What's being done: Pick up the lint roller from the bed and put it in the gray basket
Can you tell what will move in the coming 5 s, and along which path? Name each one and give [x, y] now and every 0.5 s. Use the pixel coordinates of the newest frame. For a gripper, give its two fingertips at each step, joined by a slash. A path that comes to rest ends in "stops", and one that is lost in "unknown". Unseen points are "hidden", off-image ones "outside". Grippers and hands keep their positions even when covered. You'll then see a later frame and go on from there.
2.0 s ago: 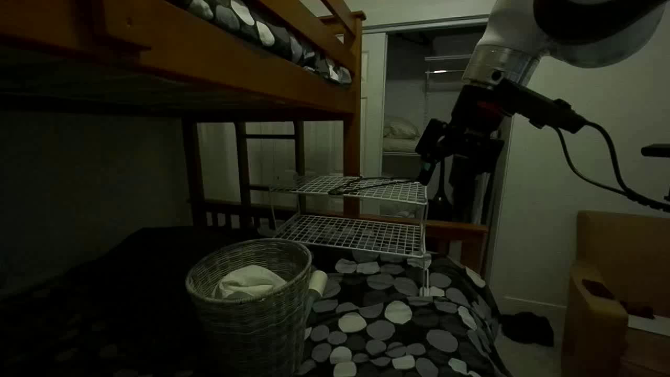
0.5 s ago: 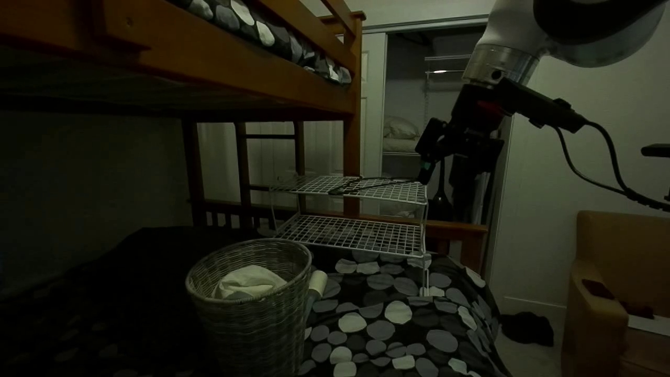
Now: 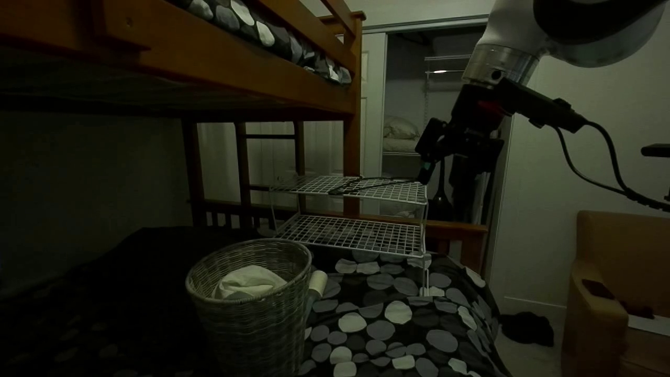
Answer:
gripper: [460, 190]/[423, 184] [435, 197]/[396, 185] [379, 232]/[343, 216] [371, 246]/[337, 234] [371, 245]/[336, 233] [347, 258]/[318, 244] [323, 270]/[296, 260] [323, 269]/[298, 259] [334, 277]/[311, 267] [322, 284]/[299, 274] [333, 291]/[311, 281]

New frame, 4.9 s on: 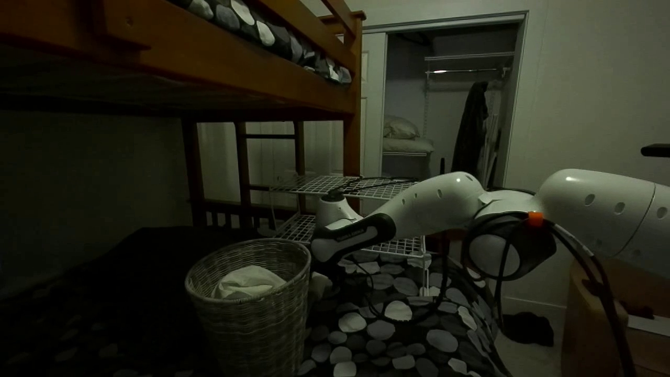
lint roller with blue handle: [312, 296] [309, 298] [309, 298] [309, 298] [310, 277] [311, 263] [303, 253] [296, 228] [301, 205] [290, 226] [272, 262]
gripper: [333, 290]/[311, 280] [321, 292]/[306, 284] [323, 293]/[304, 283] [325, 298]/[305, 290] [323, 281]/[307, 275] [327, 252]/[310, 250] [308, 267]/[291, 265] [304, 235]/[289, 232] [303, 210]/[290, 199] [281, 211]/[269, 191] [267, 228]/[252, 207]

